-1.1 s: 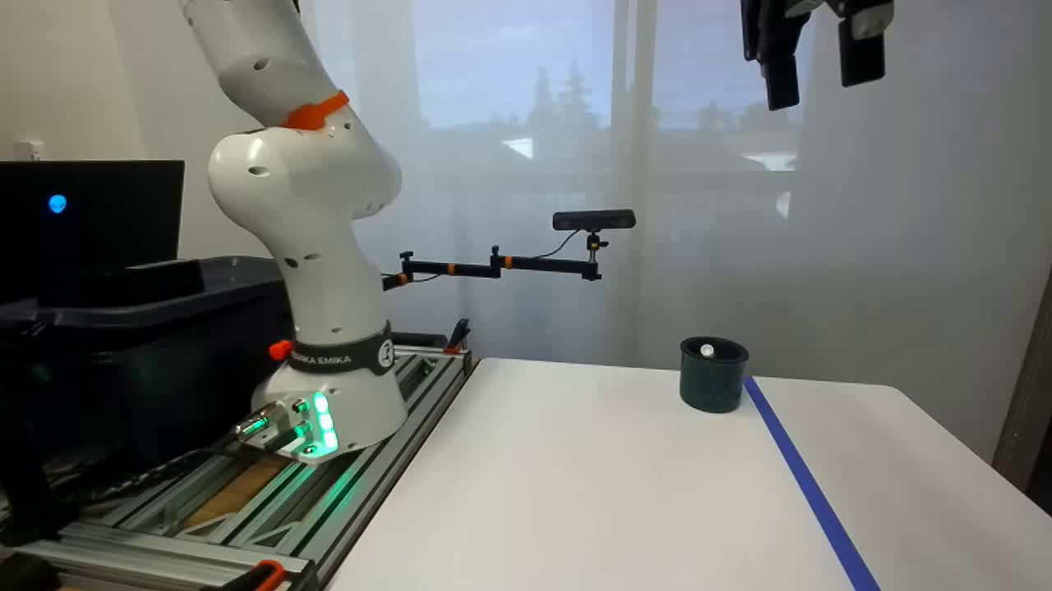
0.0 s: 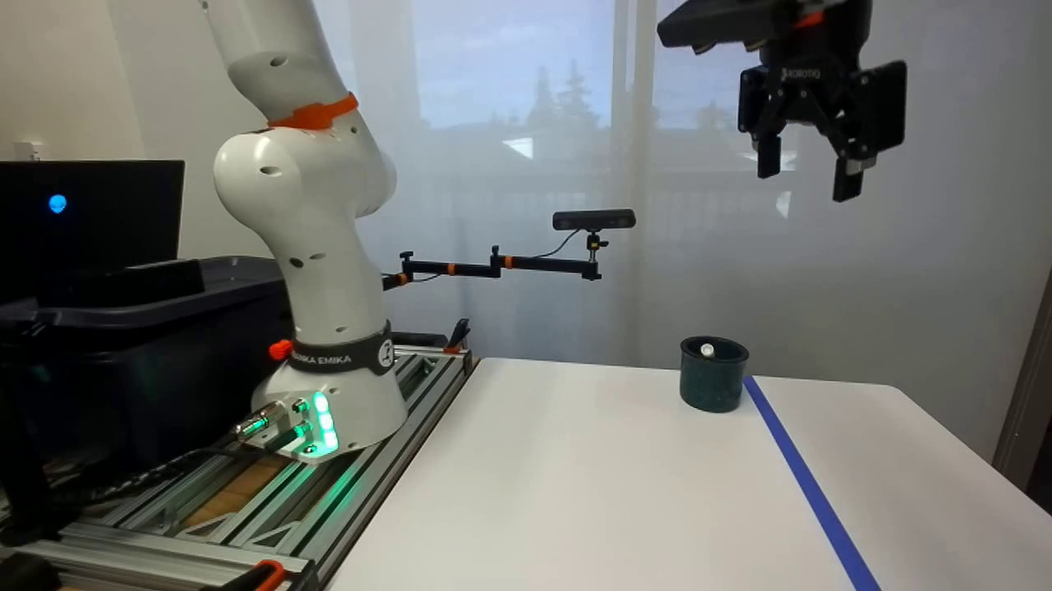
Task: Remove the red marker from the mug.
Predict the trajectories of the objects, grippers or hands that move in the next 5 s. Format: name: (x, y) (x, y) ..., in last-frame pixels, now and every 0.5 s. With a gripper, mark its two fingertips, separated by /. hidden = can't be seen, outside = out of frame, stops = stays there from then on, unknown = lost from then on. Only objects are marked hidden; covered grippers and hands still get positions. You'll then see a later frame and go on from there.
red marker: (712, 369) (712, 369) (712, 369) (712, 369) (712, 369) (712, 369) (712, 369) (712, 369) (710, 369) (713, 368) (727, 344)
gripper: (844, 201)/(770, 180) (798, 275)/(730, 245) (768, 296)/(704, 267) (779, 316)/(715, 290) (754, 332)/(697, 308) (742, 344)/(687, 324) (740, 354)/(687, 338) (720, 350)/(702, 344) (715, 349)/(706, 346) (721, 356)/(694, 349) (714, 356)/(701, 353)

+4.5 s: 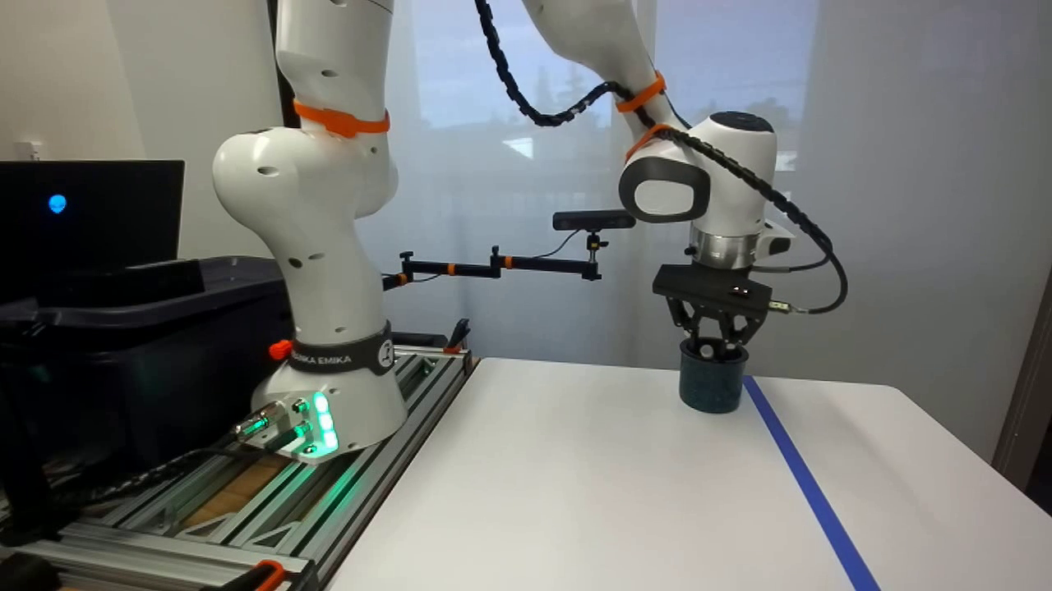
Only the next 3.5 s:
red marker: (712, 369) (726, 346) (740, 323) (751, 331) (752, 400) (731, 431) (746, 448) (763, 465)
gripper: (722, 356)/(694, 348) (714, 356)/(701, 353) (729, 326)/(716, 322) (767, 320)/(751, 316) (753, 401)/(737, 395) (725, 443)/(711, 435) (725, 422)/(687, 397) (794, 333)/(737, 302)

